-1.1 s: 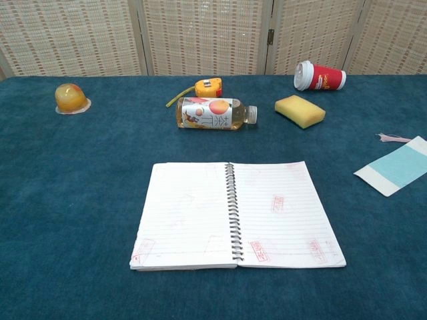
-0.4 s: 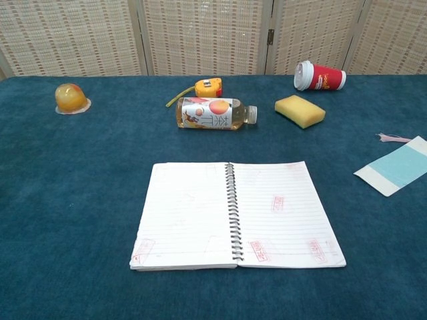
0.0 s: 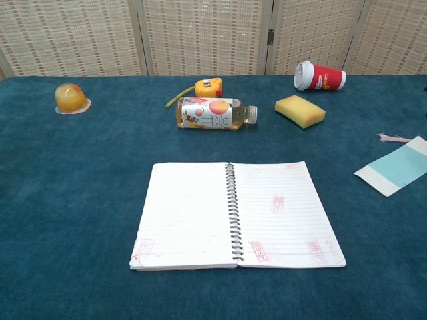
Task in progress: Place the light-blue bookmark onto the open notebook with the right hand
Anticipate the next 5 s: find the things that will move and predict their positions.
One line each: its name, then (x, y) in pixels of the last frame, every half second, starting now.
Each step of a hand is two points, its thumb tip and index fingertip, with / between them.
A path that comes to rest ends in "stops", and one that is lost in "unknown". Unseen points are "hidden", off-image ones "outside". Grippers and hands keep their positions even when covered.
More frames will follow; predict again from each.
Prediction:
light-blue bookmark with pink tassel: (402, 165) (402, 165) (402, 165) (402, 165) (402, 164) (383, 156) (336, 139) (270, 167) (265, 199) (270, 213) (262, 212)
right robot hand: outside (424, 179)/(379, 140) (414, 187)/(378, 157) (412, 187)/(376, 160) (410, 185)/(376, 159) (391, 176)/(359, 152) (350, 159)/(312, 135) (291, 179)/(246, 167) (287, 211)/(240, 203) (290, 223)/(244, 216) (284, 222)/(234, 214)

